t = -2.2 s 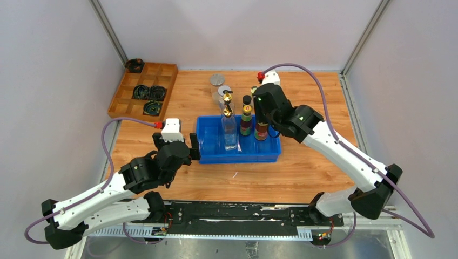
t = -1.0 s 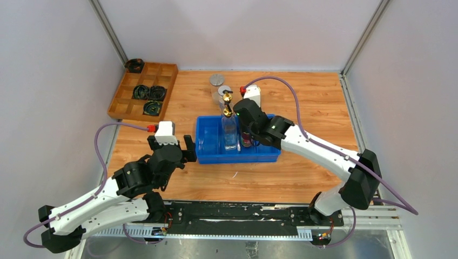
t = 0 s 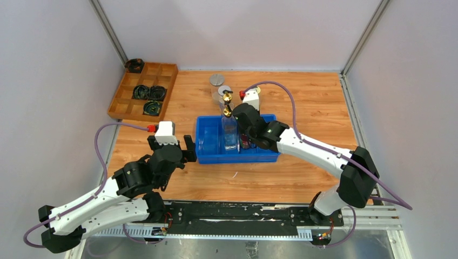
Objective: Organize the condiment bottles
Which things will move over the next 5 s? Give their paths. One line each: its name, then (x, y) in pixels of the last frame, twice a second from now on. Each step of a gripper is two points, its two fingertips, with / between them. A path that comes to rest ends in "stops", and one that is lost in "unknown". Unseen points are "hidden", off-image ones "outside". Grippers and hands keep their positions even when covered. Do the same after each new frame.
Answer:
robot's left gripper: (172, 143)/(195, 143) (172, 143)/(195, 143) (172, 143)/(195, 143) (172, 143)/(195, 143) (168, 141)/(191, 138) (175, 138)/(197, 138) (180, 140)/(201, 140) (182, 138)/(202, 139) (179, 120)/(201, 119) (176, 123)/(199, 123) (176, 124)/(198, 125)
robot's right gripper: (241, 122)/(249, 120) (240, 122)/(251, 120) (243, 125)/(254, 123) (245, 145)/(256, 142) (274, 139)/(286, 139) (281, 136)/(293, 136) (275, 141)/(286, 140) (273, 140)/(283, 139) (272, 109)/(286, 109) (257, 94)/(269, 93) (253, 91)/(265, 89)

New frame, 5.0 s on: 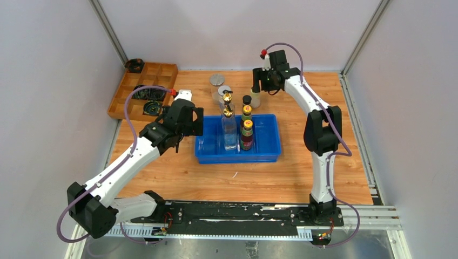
shaker with pale yellow lid: (255, 97) (255, 97) (256, 97) (259, 97) (268, 100) (283, 115) (290, 119) (277, 117) (268, 118) (265, 121) (263, 125)
robot's left gripper: (176, 124)/(198, 125) (176, 124)/(199, 126) (176, 125)/(199, 127) (176, 125)/(198, 127) (175, 126)/(198, 127) (175, 127)/(198, 128) (174, 128)/(196, 129) (173, 132)/(196, 132) stops
robot's right gripper: (253, 91)/(265, 89) (249, 92)/(260, 90) (250, 91)/(259, 89) (255, 91)/(264, 90) (263, 94)/(272, 93) (279, 106)/(289, 105) (289, 113)/(300, 112) (269, 107)/(281, 105) (261, 112)/(272, 110) (258, 116)/(268, 115) (257, 120)/(267, 118)

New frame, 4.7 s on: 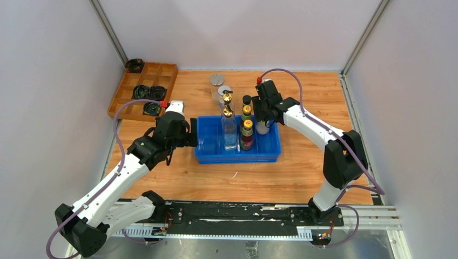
silver-lidded jar of beige powder: (217, 88) (217, 88) (217, 88) (217, 88) (217, 88) (217, 88) (216, 89) (210, 93) (196, 102) (186, 112) (190, 120)
robot's left gripper: (173, 134)/(195, 135) (172, 134)/(195, 135) (174, 128)/(196, 129) (185, 84)/(206, 84) (205, 78)/(223, 79) (209, 78)/(227, 81) (209, 80)/(223, 82) (203, 83)/(217, 86) (186, 89)/(202, 90) (172, 103)/(190, 104) (177, 110)/(194, 112)
robot's right gripper: (257, 117)/(267, 115) (257, 120)/(267, 119) (258, 120)/(272, 117) (276, 128)/(292, 125) (279, 135)/(295, 132) (278, 136)/(294, 133) (279, 138)/(294, 135) (279, 139)/(294, 135) (278, 140)/(293, 136) (278, 142)/(293, 139) (279, 145)/(293, 142)

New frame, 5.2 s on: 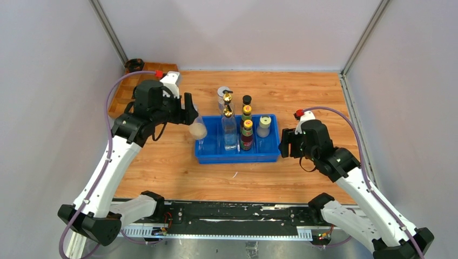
silver-lidded jar of beige powder: (195, 123) (205, 122) (206, 122) (204, 124) (206, 124) stops
robot's left gripper: (181, 110)/(198, 113) (192, 108)/(206, 113) (195, 108)/(210, 114) (194, 111)/(210, 115) (199, 108)/(214, 112) (199, 114)/(214, 118) (200, 114)/(215, 118) (195, 117)/(213, 120) (186, 118)/(205, 120) (180, 136)/(196, 138) (183, 126)/(201, 127)

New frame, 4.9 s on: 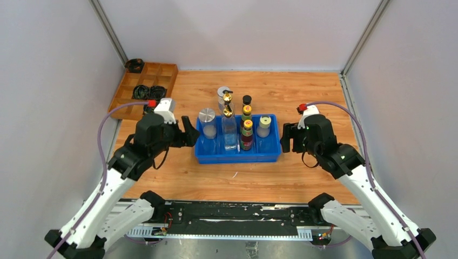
small black-capped spice bottle: (247, 104) (247, 104) (247, 104) (247, 104) (247, 104) (247, 104) (247, 104) (247, 104) (250, 104) (262, 105) (274, 107)
robot's left gripper: (182, 131)/(200, 132) (203, 83)/(222, 84) (209, 94)/(226, 96) (209, 92)/(225, 95) (201, 94)/(218, 97) (192, 96)/(210, 100) (191, 99)/(209, 103) (190, 99)/(208, 103) (190, 101)/(207, 104) (196, 96)/(213, 100) (211, 87)/(227, 91)
robot's right gripper: (281, 140)/(299, 138) (283, 141)/(301, 138) (285, 130)/(302, 129) (277, 121)/(291, 121) (277, 127)/(291, 127) (260, 94)/(273, 94) (246, 95)/(258, 94) (235, 101)/(248, 97) (245, 104)/(252, 102) (258, 105)/(265, 103) (272, 105)/(280, 103)

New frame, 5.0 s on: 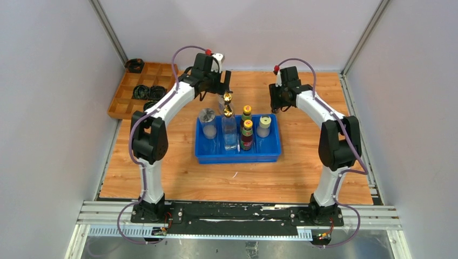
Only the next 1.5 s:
small black-capped spice bottle: (275, 107) (282, 112) (285, 117) (293, 115)
silver-lidded jar with blue label: (225, 99) (222, 100) (216, 101) (207, 98)
robot's left gripper: (212, 87)/(228, 91) (217, 90)/(231, 94) (214, 93)/(225, 95) (189, 89)/(202, 90)
robot's right gripper: (272, 105)/(280, 104) (279, 111)/(288, 110) (281, 115)/(289, 115) (296, 116)/(305, 117)

